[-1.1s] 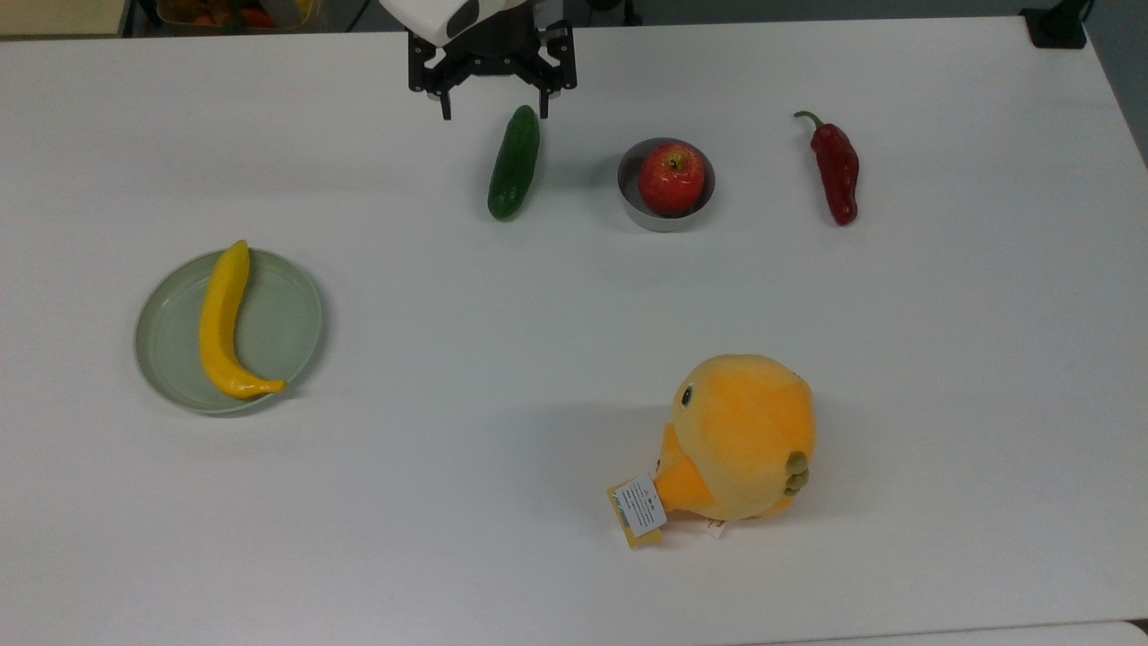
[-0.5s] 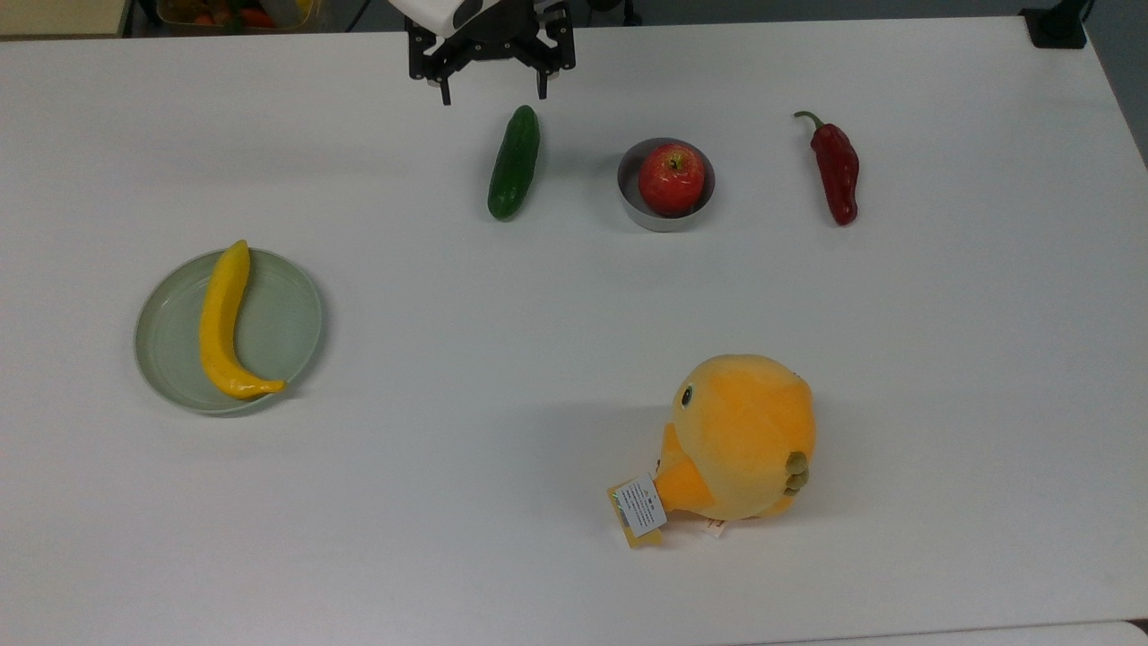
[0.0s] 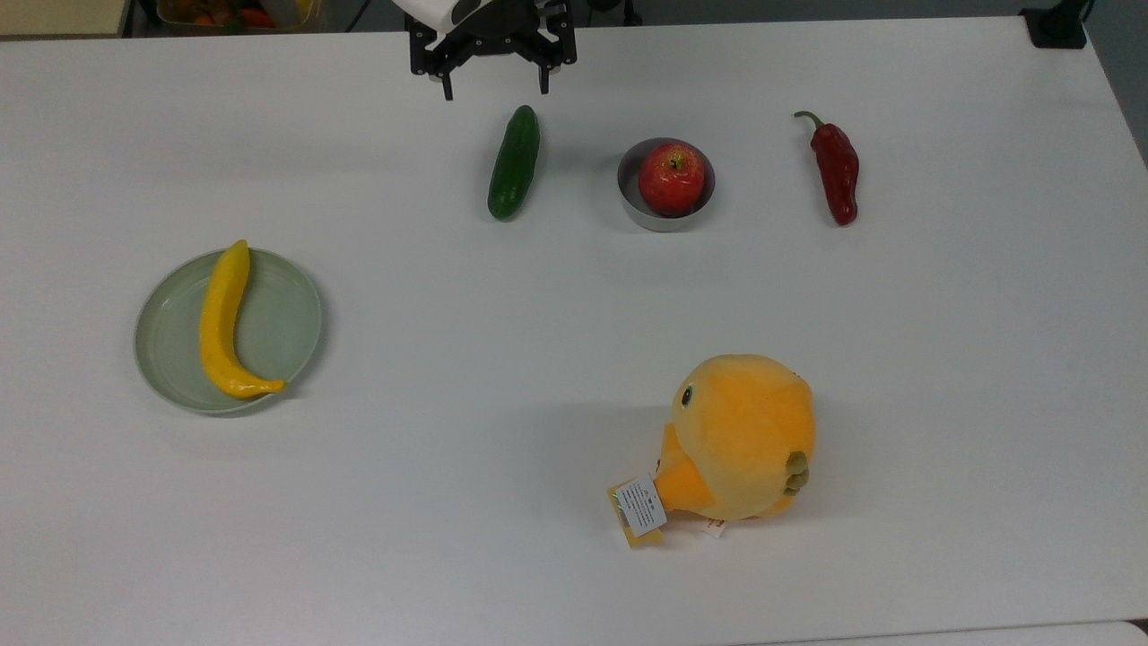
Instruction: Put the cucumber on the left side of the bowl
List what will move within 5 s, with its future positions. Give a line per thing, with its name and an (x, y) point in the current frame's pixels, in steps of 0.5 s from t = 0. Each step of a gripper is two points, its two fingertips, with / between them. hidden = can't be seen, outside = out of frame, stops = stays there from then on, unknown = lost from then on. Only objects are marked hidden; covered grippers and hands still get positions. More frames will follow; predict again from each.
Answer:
green cucumber: (513, 163) (513, 163) (513, 163) (513, 163) (508, 166) (506, 173) (520, 185) (618, 175) (706, 152) (749, 157) (752, 178)
gripper: (456, 102)/(542, 93) (469, 110)/(548, 103) (479, 150)/(551, 155) (484, 172)/(554, 178) (506, 188)/(541, 191) (503, 195)/(539, 199) (505, 203)/(544, 209) (603, 188)/(645, 192) (698, 163)/(742, 162) (746, 169)/(788, 166) (749, 187)/(792, 185)

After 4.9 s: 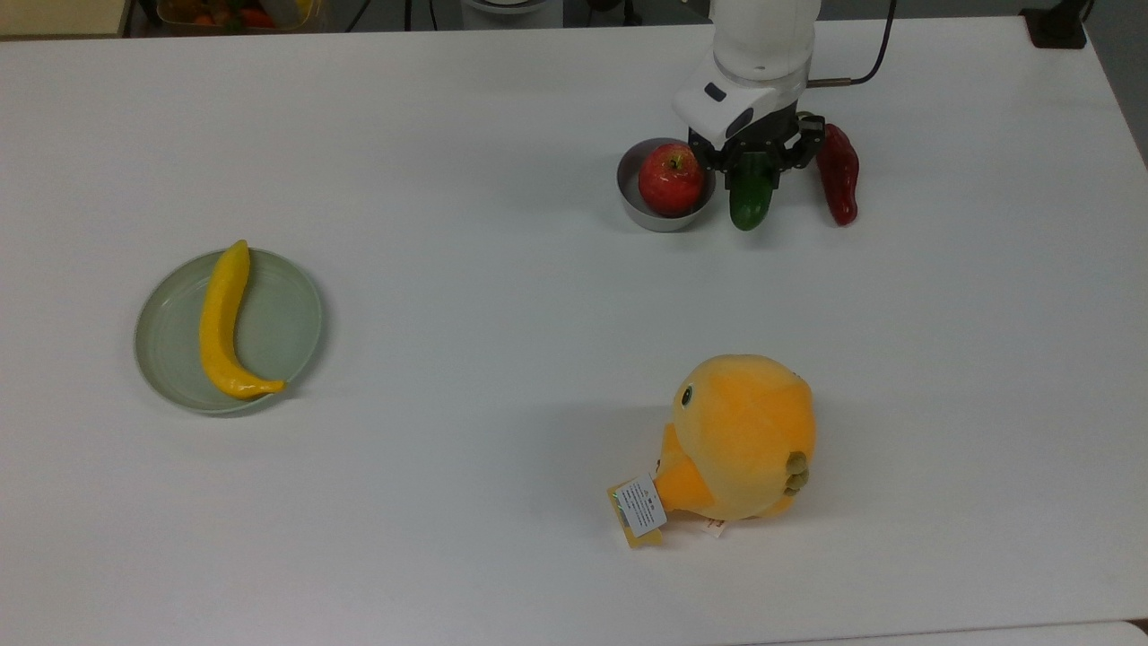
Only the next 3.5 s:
green cucumber: (753, 174) (743, 207) stops
gripper: (750, 187)/(791, 185) (732, 182)/(811, 178) (735, 182)/(817, 176) (657, 169)/(742, 161) (533, 136)/(618, 137) (459, 134)/(543, 145) (459, 140)/(543, 153) (459, 142)/(543, 155)

